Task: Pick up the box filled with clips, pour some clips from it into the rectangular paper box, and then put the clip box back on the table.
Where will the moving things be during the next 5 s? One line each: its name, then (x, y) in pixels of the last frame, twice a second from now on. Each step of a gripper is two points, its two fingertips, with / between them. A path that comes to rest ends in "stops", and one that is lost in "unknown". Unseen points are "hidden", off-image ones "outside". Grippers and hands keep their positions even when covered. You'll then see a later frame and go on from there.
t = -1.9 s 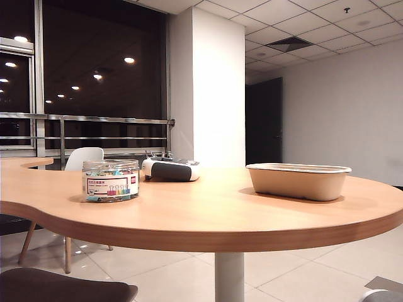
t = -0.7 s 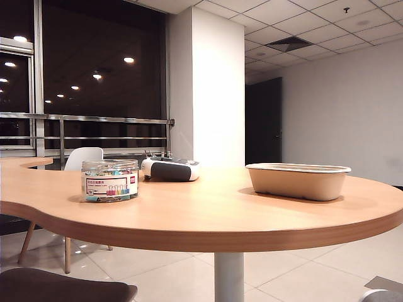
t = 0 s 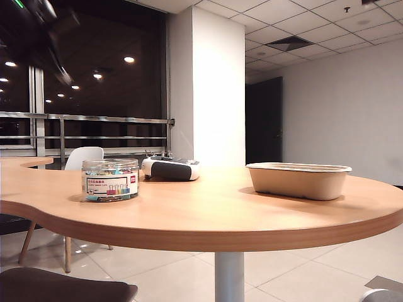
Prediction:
clear plastic jar of binder clips: (110, 181) (110, 181) (110, 181) (109, 181) (105, 182) (103, 182) (102, 184) (103, 179) (104, 165) (104, 153) (104, 140)
robot's left gripper: (58, 67)/(58, 67) (87, 124)/(98, 120) (76, 162)/(104, 154) (74, 183)/(100, 177) (78, 186)/(90, 183) (77, 187)/(90, 184) (79, 186)/(89, 184) (82, 187)/(84, 186) (82, 183)/(83, 183) (82, 166)/(83, 166) (83, 153)/(83, 153)
robot's right gripper: outside (358, 13)/(358, 13) (358, 13)/(358, 13) (358, 13)/(358, 13) (355, 12)/(355, 12) (355, 12)/(355, 12) (355, 12)/(355, 12) (355, 12)/(355, 12) (342, 51)/(344, 51) (314, 116)/(331, 119) (312, 137)/(329, 139)

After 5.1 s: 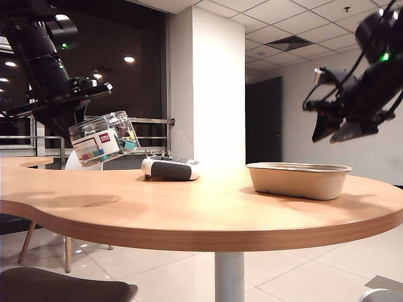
clear plastic jar of binder clips: (105, 138) (106, 132) (108, 127) (110, 125) (110, 125) (110, 124) (113, 122) (130, 114) (158, 112) (207, 130) (212, 119)
brown rectangular paper box: (298, 181) (298, 181) (298, 181) (290, 180) (270, 181) (228, 184) (215, 187) stops
robot's left gripper: (83, 152)/(84, 152) (85, 145)/(86, 145) (87, 140)/(88, 140) (89, 139)/(89, 138) (90, 138)/(90, 138) (90, 138)/(91, 138) (92, 137)/(92, 137) (108, 130)/(108, 129) (134, 114)/(135, 114) (189, 126)/(190, 126) (191, 108)/(191, 108)
robot's right gripper: (312, 140)/(329, 142) (316, 151)/(332, 153) (317, 158)/(333, 160) (316, 172)/(328, 174) (297, 172)/(301, 173) (257, 169)/(260, 171) (244, 168)/(255, 174) (243, 150)/(257, 157) (249, 123)/(260, 127) (280, 58)/(280, 58) (281, 58)/(281, 58)

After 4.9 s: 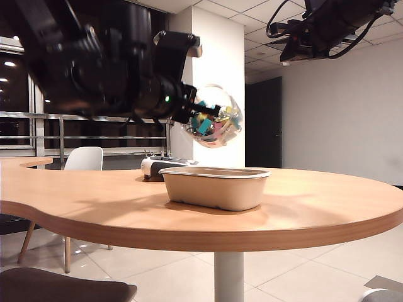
clear plastic jar of binder clips: (212, 116) (213, 136) (221, 138) (221, 130) (224, 134) (226, 128) (227, 125) (229, 131) (221, 129) (192, 113) (139, 112)
robot's left gripper: (192, 107)/(192, 107) (195, 120)/(195, 120) (216, 113)/(216, 114) (205, 88)/(206, 88) (203, 105)/(203, 105) (205, 124)/(205, 124) (205, 94)/(206, 95) (220, 109)/(220, 109) (209, 111)/(210, 111) (182, 98)/(183, 98) (117, 108)/(117, 108)
robot's right gripper: (281, 58)/(281, 58) (281, 58)/(281, 58) (280, 58)/(280, 58) (279, 62)/(279, 62) (279, 62)/(279, 62) (278, 62)/(278, 62) (278, 62)/(278, 62) (277, 62)/(277, 62) (277, 62)/(277, 62) (277, 65)/(277, 65) (277, 70)/(277, 70)

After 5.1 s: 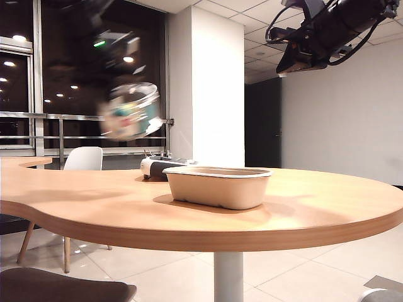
clear plastic jar of binder clips: (131, 112) (105, 177) (115, 180) stops
robot's left gripper: (111, 111)/(111, 111) (86, 174)/(86, 174) (92, 166)/(102, 167) (80, 33)/(80, 33) (7, 62)/(7, 62) outside outside outside stops
robot's right gripper: (277, 70)/(277, 70) (273, 70)/(273, 70) (275, 66)/(275, 66) (312, 4)/(312, 4) (382, 88)/(382, 88) (393, 113)/(393, 113) (393, 113)/(393, 113) (393, 113)/(393, 113) (393, 113)/(393, 113) (401, 94)/(401, 94) outside

